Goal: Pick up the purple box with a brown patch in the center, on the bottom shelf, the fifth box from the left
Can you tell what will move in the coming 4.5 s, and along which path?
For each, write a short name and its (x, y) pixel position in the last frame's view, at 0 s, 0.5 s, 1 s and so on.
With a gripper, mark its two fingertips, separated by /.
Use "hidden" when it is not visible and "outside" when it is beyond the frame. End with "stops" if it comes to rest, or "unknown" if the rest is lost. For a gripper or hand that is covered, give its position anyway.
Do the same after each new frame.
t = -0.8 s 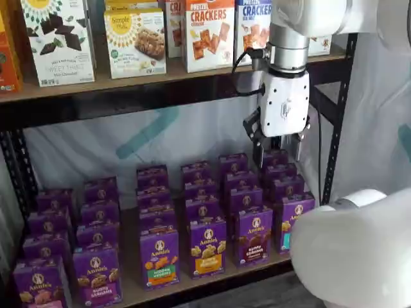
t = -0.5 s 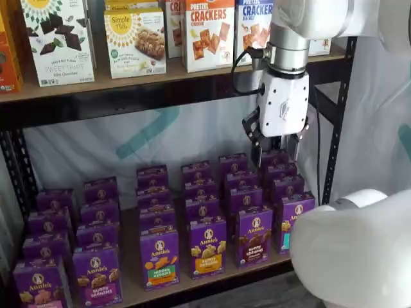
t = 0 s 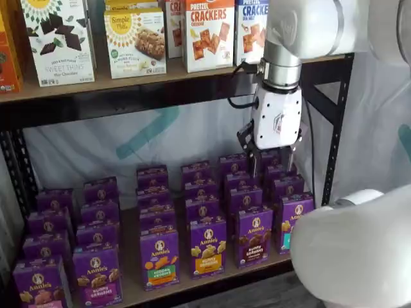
robot gripper: (254, 178)/(289, 171) (243, 194)/(277, 189) (240, 203)/(272, 200) (236, 212)/(266, 210) (238, 224)/(268, 219) (237, 234)/(267, 227) (236, 242)/(267, 234) (237, 247)/(269, 239) (236, 246)/(269, 238) (239, 243)/(270, 235)

